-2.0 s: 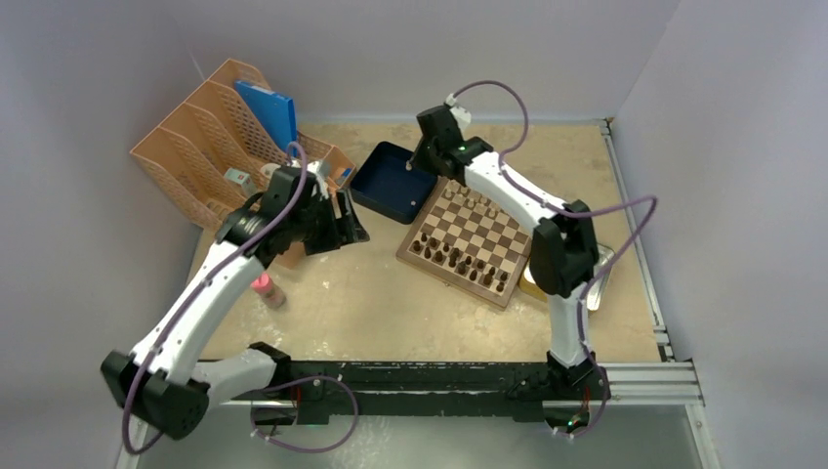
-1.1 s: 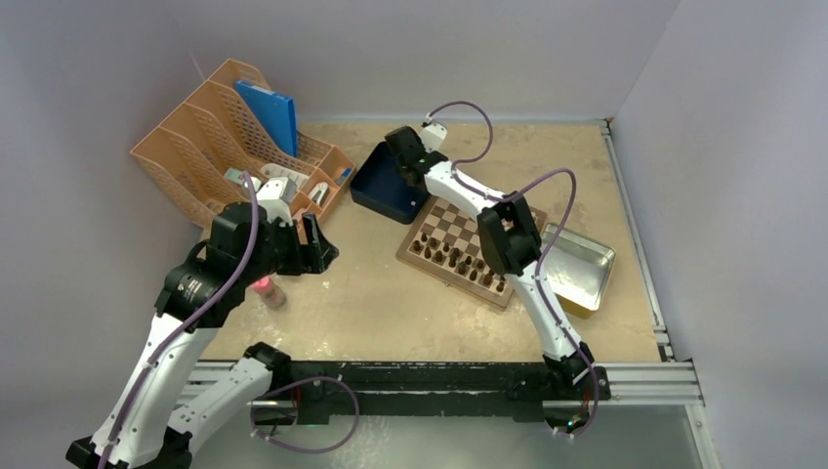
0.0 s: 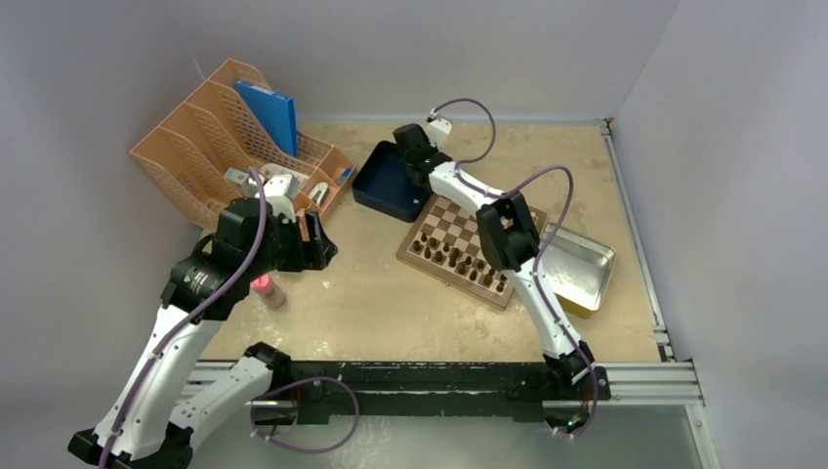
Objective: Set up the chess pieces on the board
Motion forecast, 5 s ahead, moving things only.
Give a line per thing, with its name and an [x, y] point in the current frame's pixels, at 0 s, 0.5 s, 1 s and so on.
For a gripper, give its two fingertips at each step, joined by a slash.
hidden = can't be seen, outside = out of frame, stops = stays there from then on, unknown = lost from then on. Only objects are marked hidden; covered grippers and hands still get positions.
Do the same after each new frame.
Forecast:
robot's right gripper: [411, 156]/[418, 160] [407, 152]/[414, 156] [409, 157]/[414, 160] [411, 159]/[413, 160] [433, 148]/[435, 149] [480, 186]/[482, 187] [502, 202]/[504, 204] [504, 211]/[506, 212] stops

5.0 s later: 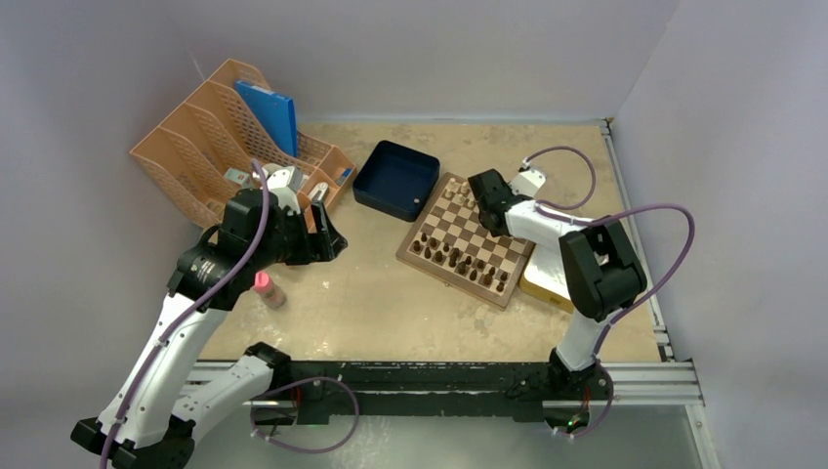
dark blue tray: [396, 181] [396, 181] [396, 181] [396, 181] [395, 183] [391, 187] [380, 205] stops
light wooden chess pawn: [417, 201] [417, 201] [417, 201] [417, 201] [417, 201] hidden hidden [400, 224] stops
robot's left gripper: [313, 243]/[345, 241] [313, 243]/[345, 241] [313, 242]/[345, 240] [312, 242]/[343, 242] [305, 240]/[337, 242] [300, 240]/[332, 241] [301, 248]/[337, 240] [322, 235]/[345, 220] [350, 224]/[361, 211] [334, 214]/[342, 204] [336, 210]/[342, 202]
robot's right gripper: [506, 211]/[509, 213] [506, 211]/[511, 215] [507, 207]/[513, 212] [463, 164]/[471, 167] [409, 176]/[419, 176] [383, 194]/[391, 191] [373, 219]/[380, 216] [380, 182]/[388, 181] [413, 166]/[422, 167] [419, 173]/[428, 174] [419, 173]/[429, 173]

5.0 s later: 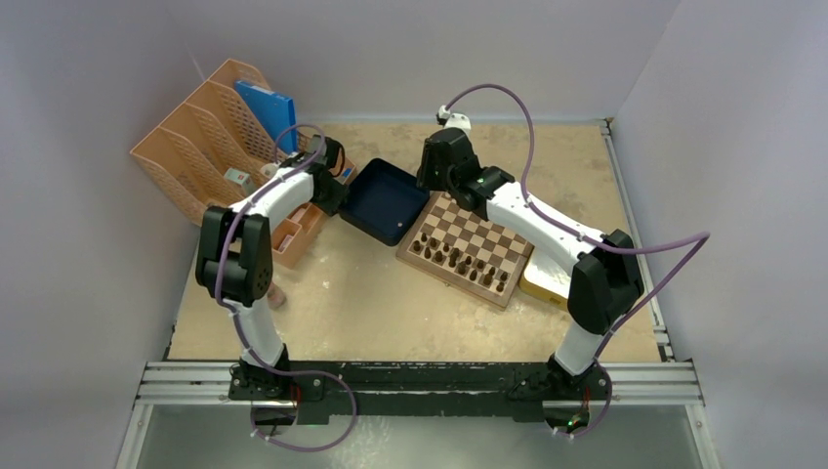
robot's left gripper: [336, 210]/[342, 203] [339, 210]/[341, 207] [337, 207]/[338, 205] [337, 203]/[339, 201] [334, 200]/[336, 198] [335, 207]/[336, 205] [339, 210]/[342, 206] [342, 207]/[345, 203] [333, 208]/[345, 192] [308, 251]/[323, 234] [292, 259]/[309, 243]
robot's right gripper: [419, 173]/[429, 173] [421, 172]/[430, 173] [417, 176]/[426, 176] [414, 175]/[423, 175] [400, 168]/[408, 166] [395, 188]/[402, 184] [392, 202]/[399, 197] [393, 209]/[400, 204] [398, 218]/[404, 214] stops

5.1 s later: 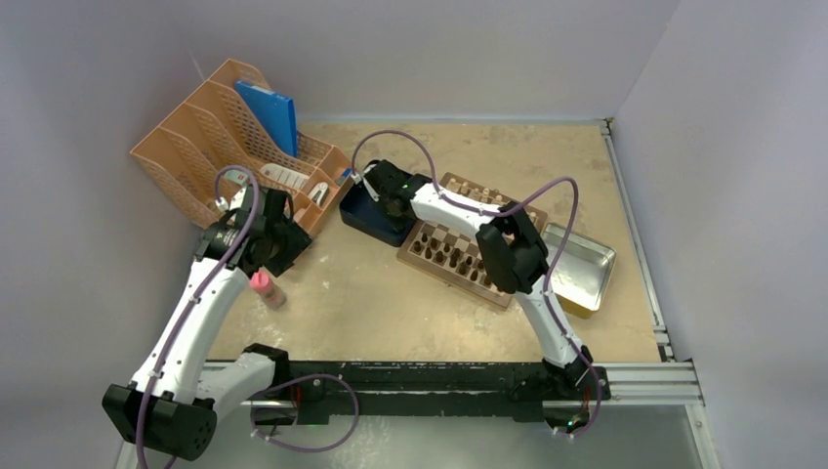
dark blue tray: [382, 205] [382, 205] [382, 205] [382, 205] [382, 205] [383, 205] [384, 203] [385, 203] [386, 203] [384, 194] [384, 175]
light wooden chess pawn: hidden hidden hidden hidden hidden [404, 225] [405, 225] [405, 225] [405, 225] [407, 214] [410, 182]
robot's left gripper: [291, 260]/[308, 244] [289, 261]/[306, 245] [289, 262]/[306, 246] [279, 269]/[298, 255] [272, 270]/[292, 257] [276, 260]/[295, 249] [304, 205]/[320, 206] [347, 169]/[358, 172] [355, 174]/[364, 177] [358, 179]/[360, 179] [345, 164]/[347, 163]
robot's right gripper: [400, 223]/[404, 219] [393, 210]/[393, 210] [392, 218]/[397, 213] [400, 224]/[408, 216] [397, 220]/[399, 219] [383, 200]/[384, 200] [403, 176]/[414, 175] [428, 170]/[439, 170] [437, 166]/[448, 166] [440, 165]/[451, 165] [446, 159]/[457, 160]

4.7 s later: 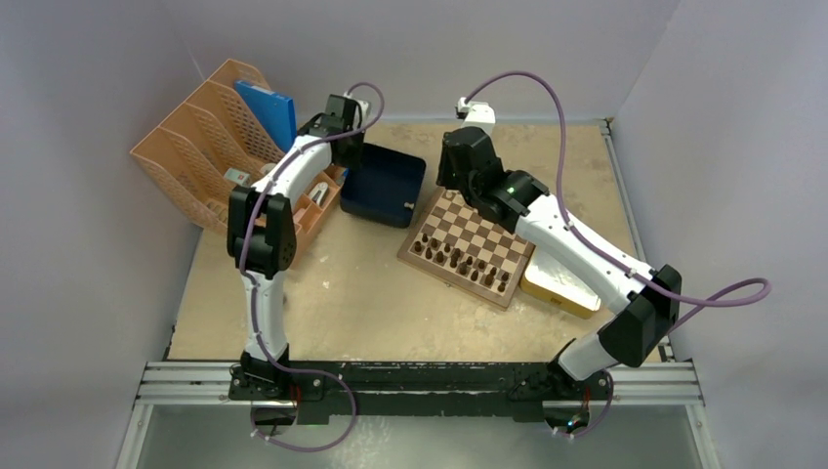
dark blue tray: [383, 185] [384, 167] [388, 180] [384, 192] [385, 195] [388, 196] stops
light wooden chess pawn: [409, 205] [412, 163] [413, 165] [407, 174] [408, 178] [412, 179] [413, 179] [414, 179] [414, 179] [414, 179] hidden
robot's left gripper: [353, 165]/[355, 166] [344, 168]/[345, 166] [355, 199]/[356, 198] [356, 214]/[357, 212] [359, 214]/[360, 212] [364, 215]/[365, 213] [374, 221]/[382, 208] [387, 180]/[400, 177] [408, 162]/[415, 164] [411, 167]/[417, 169] [412, 175]/[418, 176]
robot's right gripper: [442, 164]/[453, 164] [452, 155]/[462, 156] [460, 157]/[471, 158] [466, 157]/[476, 158] [465, 158]/[475, 158] [465, 162]/[475, 162] [463, 162]/[474, 162] [464, 161]/[475, 161] [467, 160]/[478, 160] stops

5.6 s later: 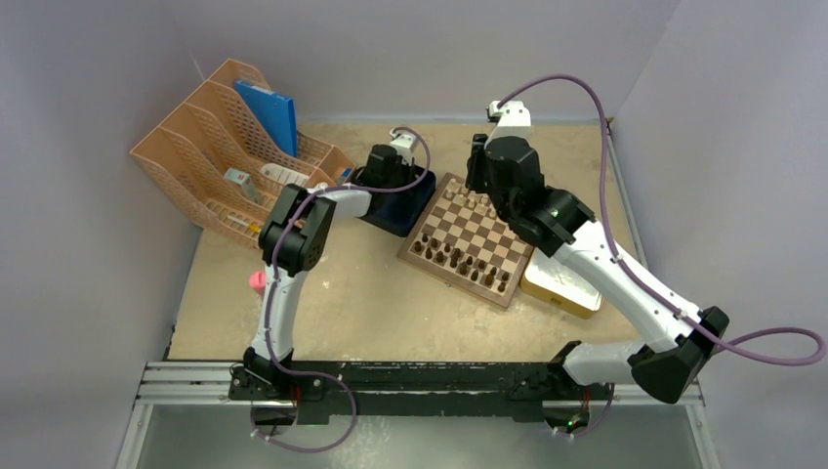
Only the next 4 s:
light wooden chess pawn: hidden [410, 172] [416, 199] hidden hidden hidden [428, 203] [426, 200] [424, 197]
robot's left gripper: [414, 181]/[416, 182] [407, 172]/[409, 173] [412, 204]/[414, 204] [416, 214]/[418, 214] [420, 215]/[422, 215] [420, 212]/[422, 211] [420, 200]/[427, 196] [424, 191]/[430, 188] [422, 192]/[427, 190]
robot's right gripper: [471, 159]/[482, 159] [461, 165]/[471, 165] [443, 205]/[451, 198] [428, 225]/[433, 210] [416, 224]/[419, 210] [418, 215]/[419, 211] [420, 204]/[421, 201] stops

